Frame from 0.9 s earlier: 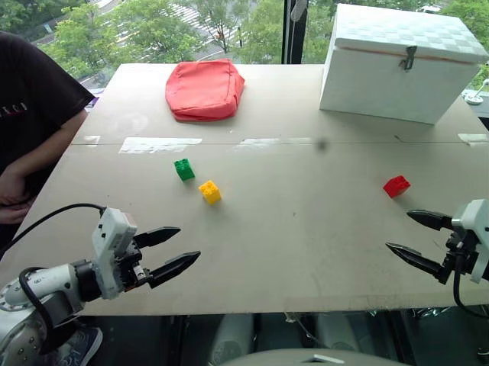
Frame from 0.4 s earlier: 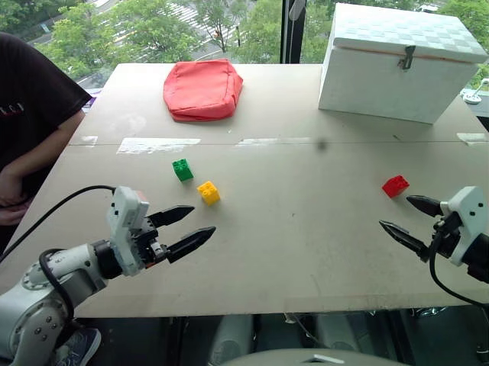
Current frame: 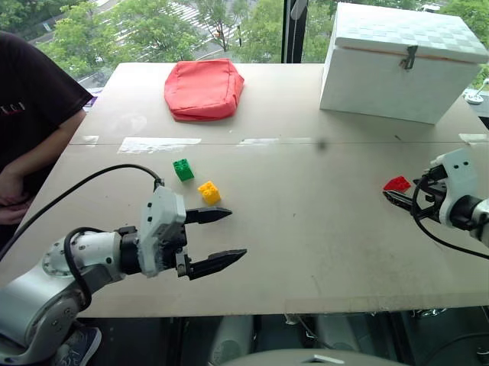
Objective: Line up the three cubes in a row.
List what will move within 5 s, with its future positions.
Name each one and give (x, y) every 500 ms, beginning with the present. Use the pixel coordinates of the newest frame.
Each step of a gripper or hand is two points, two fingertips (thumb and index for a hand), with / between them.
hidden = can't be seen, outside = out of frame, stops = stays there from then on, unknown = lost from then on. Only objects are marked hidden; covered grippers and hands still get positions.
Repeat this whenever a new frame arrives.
red cube: (396, 186) (396, 186) (357, 182) (331, 187) (320, 191) (317, 185) (316, 187) stops
left gripper: (232, 212)/(247, 250) (249, 201)/(263, 245) (240, 206)/(256, 247) (235, 212)/(252, 253) (231, 215)/(249, 256) (224, 212)/(244, 250) (221, 212)/(241, 248) (221, 213)/(241, 248) (205, 201)/(227, 227) (177, 179)/(205, 186) (165, 168)/(189, 169)
right gripper: (413, 181)/(382, 191) (405, 180)/(381, 187) (356, 174)/(344, 189) (325, 178)/(323, 197) (312, 182)/(316, 205) (308, 177)/(315, 207) (309, 178)/(315, 212) (312, 177)/(317, 209) (321, 164)/(320, 196) (313, 162)/(305, 203) (313, 163)/(303, 206)
human hand on the left: (24, 198)/(4, 204) (22, 201)/(3, 207) (21, 202)/(3, 208) (20, 203)/(2, 209) (18, 205)/(1, 211) (17, 205)/(1, 211) (17, 205)/(1, 211) (17, 205)/(1, 211) (17, 204)/(1, 210) (20, 200)/(2, 207) (21, 199)/(2, 206)
human hand on the right: (34, 198)/(28, 207) (31, 201)/(25, 210) (30, 202)/(24, 211) (28, 203)/(22, 212) (25, 205)/(20, 214) (24, 206)/(18, 215) (24, 206)/(18, 215) (24, 206)/(18, 215) (24, 205)/(19, 214) (27, 201)/(21, 210) (27, 199)/(21, 209)

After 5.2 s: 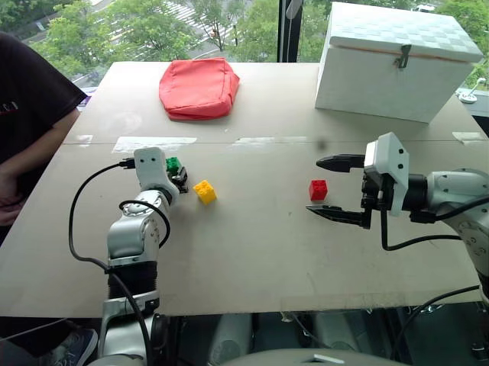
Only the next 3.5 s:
green cube: (173, 168) (222, 142) (272, 185) (277, 192) stops
yellow cube: (206, 192) (206, 192) (206, 192) (206, 192) (206, 192) (206, 192) (212, 187) (235, 184)
left gripper: (164, 167)/(184, 168) (218, 143)/(232, 149) (272, 181)/(277, 194) (276, 185)/(279, 202) (261, 176)/(265, 204) (212, 170)/(226, 192) (213, 178)/(227, 194) (238, 176)/(244, 193)
right gripper: (316, 163)/(306, 207) (333, 170)/(320, 212) (367, 188)/(350, 227) (374, 194)/(354, 233) (371, 194)/(352, 233) (360, 192)/(344, 233) (357, 194)/(342, 235) (361, 195)/(345, 235)

